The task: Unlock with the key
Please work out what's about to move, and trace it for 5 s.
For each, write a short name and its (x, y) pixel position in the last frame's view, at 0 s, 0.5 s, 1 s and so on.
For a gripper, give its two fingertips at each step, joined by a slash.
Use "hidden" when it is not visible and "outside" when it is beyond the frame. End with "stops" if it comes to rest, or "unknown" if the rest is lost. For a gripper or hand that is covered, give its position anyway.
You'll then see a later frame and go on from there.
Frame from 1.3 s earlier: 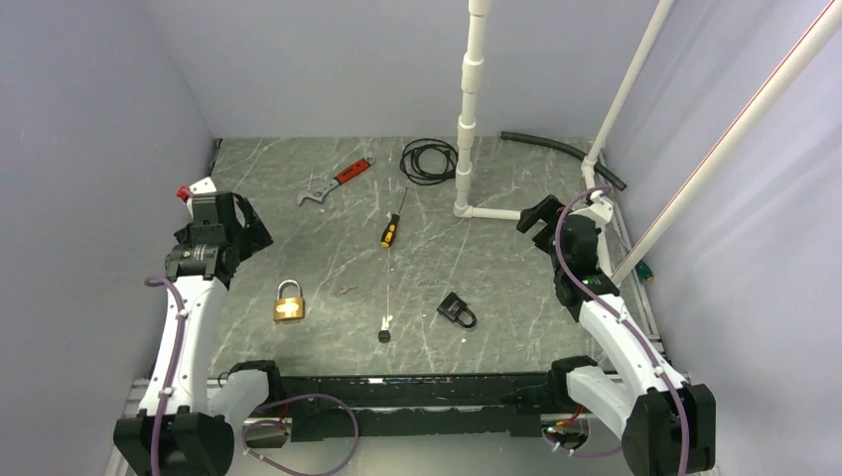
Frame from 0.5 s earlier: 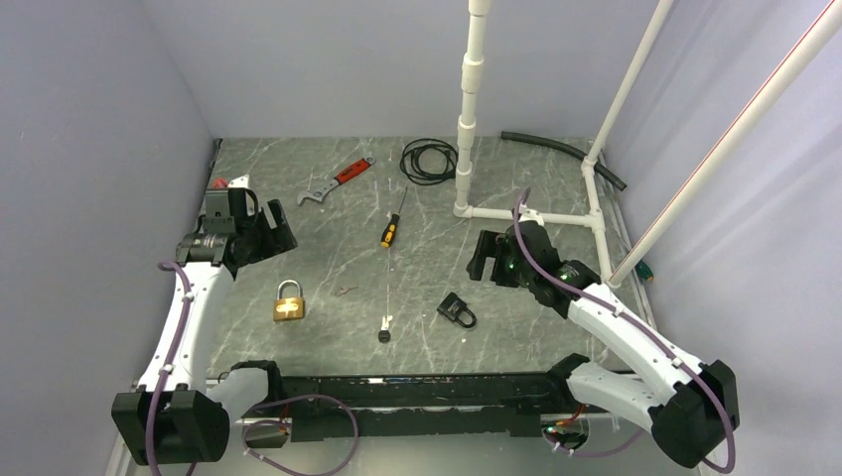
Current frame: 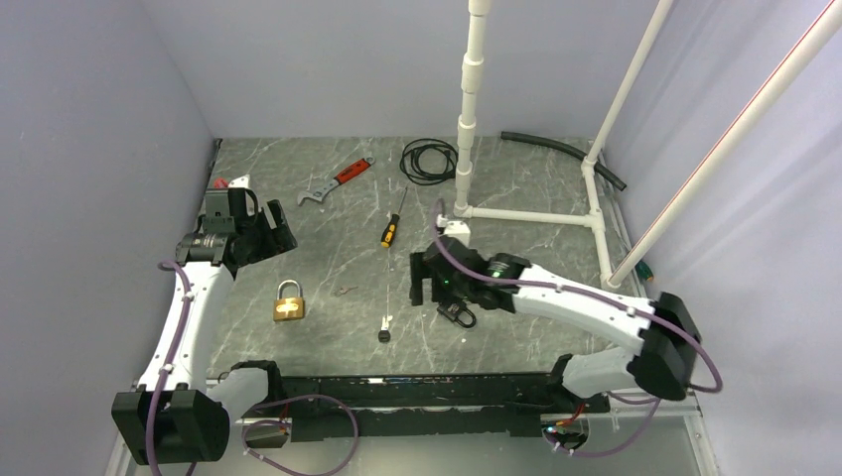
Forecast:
black-headed key: (384, 330) hidden hidden hidden hidden hidden hidden hidden (421, 298) stops
robot's left gripper: (262, 253)/(295, 242) (263, 253)/(295, 242) (253, 253)/(287, 241) (252, 253)/(286, 241) (252, 253)/(286, 241) (262, 250)/(294, 238) (337, 250)/(353, 243) (396, 279)/(413, 275) (411, 278)/(426, 276) (412, 280)/(425, 279) (420, 290)/(424, 289)
robot's right gripper: (412, 294)/(452, 290) (375, 314)/(415, 307) (369, 332)/(403, 323) (374, 333)/(397, 328) (380, 334)/(391, 332) (388, 326)/(399, 323) (401, 310)/(412, 307) (419, 302)/(429, 298) stops

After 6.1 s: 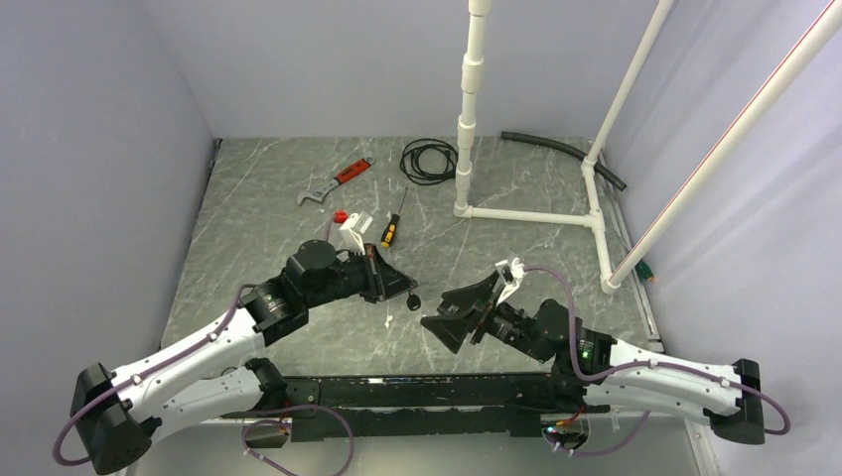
black-headed key: (413, 298) (412, 295) (411, 292) (409, 287) (408, 286) (408, 284) (408, 284) (408, 284) (430, 278) (458, 271) (504, 271)
robot's left gripper: (416, 282)/(416, 282) (413, 277)/(413, 277) (409, 274)/(409, 274) (407, 270)/(407, 270) (407, 270)/(407, 270) (408, 269)/(408, 269) (408, 270)/(408, 270) (406, 270)/(406, 270) (384, 271)/(399, 275) (366, 263)/(394, 272) (406, 274)/(430, 296)
robot's right gripper: (422, 318)/(442, 293) (422, 304)/(426, 291) (417, 301)/(417, 292) (411, 299)/(412, 293) (409, 296)/(410, 292) (408, 294)/(408, 291) (408, 293)/(408, 291) (408, 291)/(408, 291) (422, 289)/(422, 288) (445, 282)/(446, 282) (509, 276)/(511, 276)

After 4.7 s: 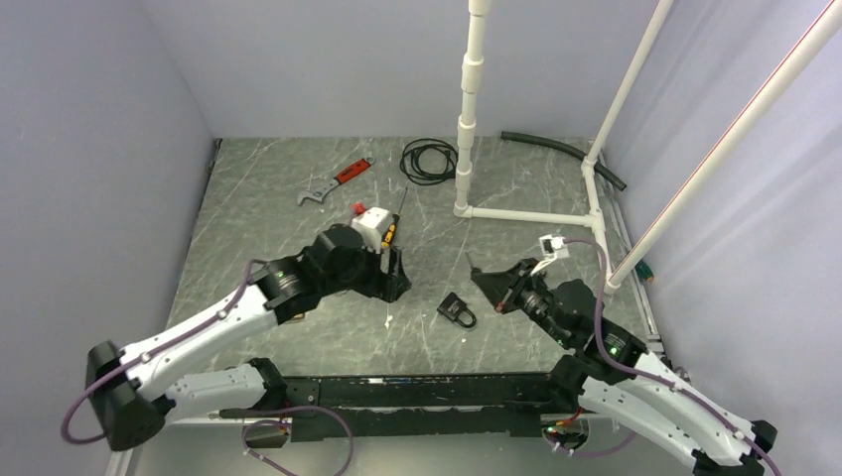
black-headed key: (472, 267) (521, 272) (531, 270) (532, 269) (529, 270) (529, 270) (529, 270) (517, 259) (478, 251) (470, 252) (464, 252)
black padlock: (457, 310) (457, 310) (457, 310) (457, 310) (457, 310) (457, 310) (457, 310) (438, 264) (422, 244) (422, 241) (411, 243)
robot's left gripper: (383, 273)/(410, 284) (430, 289)/(439, 324) (456, 300)/(446, 333) (456, 295)/(444, 324) (456, 294)/(444, 322) (458, 300)/(448, 319) (455, 302)/(452, 322) (439, 270)/(452, 279) (420, 253)/(433, 248) (423, 250)/(431, 239) (410, 255)/(421, 242)
robot's right gripper: (474, 274)/(476, 274) (525, 274)/(527, 275) (530, 275)/(532, 276) (531, 277)/(532, 277) (529, 278)/(530, 279) (529, 278)/(530, 279) (529, 278)/(530, 278) (518, 270)/(519, 270) (477, 259)/(478, 259) (472, 259)/(473, 260) (464, 259)/(466, 259)

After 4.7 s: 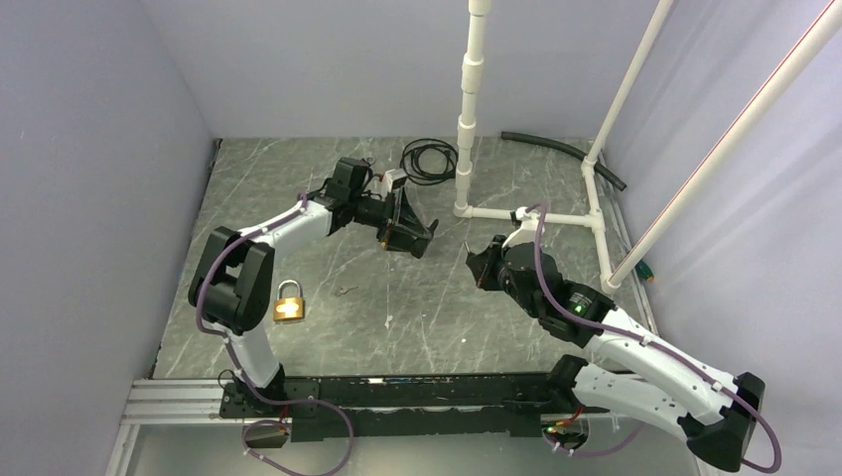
black-headed key: (470, 252) (459, 251) (461, 250) (464, 254) (468, 258) (474, 261) (477, 265) (478, 266) stops
black padlock: (422, 239) (400, 246) (381, 252) (377, 268) (387, 293) (391, 300) (392, 301) (395, 309) stops
robot's left gripper: (423, 250)/(430, 238) (398, 253)/(411, 241) (379, 260)/(394, 248) (372, 269)/(390, 260) (366, 291)/(397, 286) (373, 288)/(402, 290) (374, 299)/(401, 301) (376, 313)/(405, 307) (390, 322)/(417, 312) (384, 315)/(412, 306) (385, 315)/(412, 309)
robot's right gripper: (470, 259)/(472, 259) (460, 259)/(461, 259) (463, 258)/(464, 258) (466, 262)/(467, 262) (471, 266)/(472, 266) (477, 270)/(479, 270) (480, 274)/(481, 274) (481, 274)/(482, 274) stops

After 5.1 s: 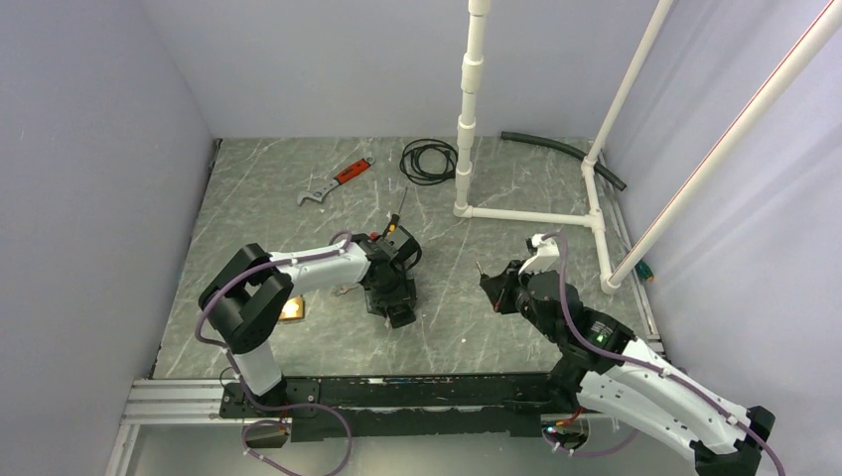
black-headed key: (482, 272) (483, 276) (480, 281) (457, 305) (438, 313) (424, 312) (423, 307) stops
black padlock: (401, 310) (401, 310) (401, 310) (405, 295) (407, 284) (410, 275) stops
robot's left gripper: (387, 315)/(412, 309) (389, 315)/(411, 310) (390, 314)/(411, 310) (394, 296)/(415, 291) (392, 280)/(413, 274) (401, 278)/(422, 270) stops
robot's right gripper: (484, 281)/(486, 280) (486, 284)/(488, 284) (483, 288)/(485, 288) (459, 310)/(460, 309) (436, 322)/(437, 322) (426, 317)/(427, 317) stops

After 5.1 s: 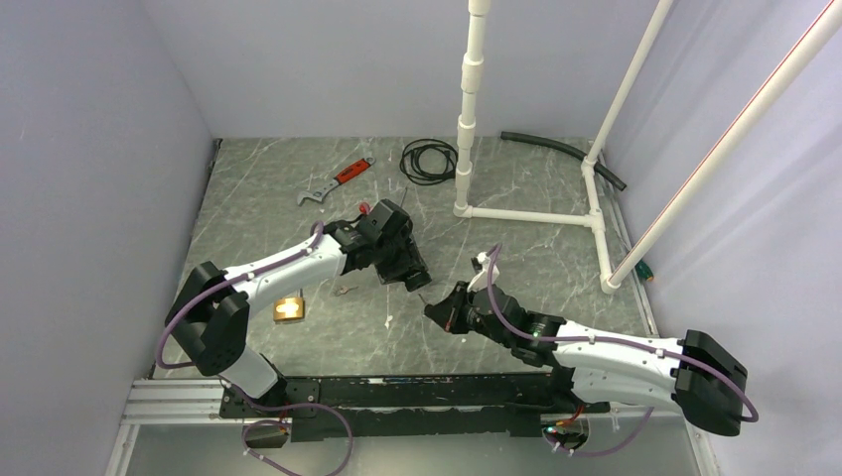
black-headed key: (425, 304) (425, 301) (424, 301) (426, 300) (427, 299) (426, 302) (424, 306) (424, 320) (417, 318) stops
black padlock: (413, 275) (414, 276) (414, 277) (414, 277) (414, 277) (411, 279) (406, 280) (400, 289) stops
robot's left gripper: (406, 277)/(425, 268) (406, 280)/(425, 271) (407, 280)/(426, 270) (407, 280)/(425, 270) (407, 280)/(425, 271) (401, 284)/(420, 274) (397, 283)/(416, 274) (391, 292)/(411, 284) (393, 301)/(413, 292) stops
robot's right gripper: (428, 311)/(429, 311) (427, 307)/(428, 307) (427, 308)/(428, 308) (428, 305)/(429, 305) (430, 305)/(431, 305) (435, 300)/(436, 300) (427, 314)/(428, 314) (425, 328)/(427, 328) (418, 325)/(419, 324) stops

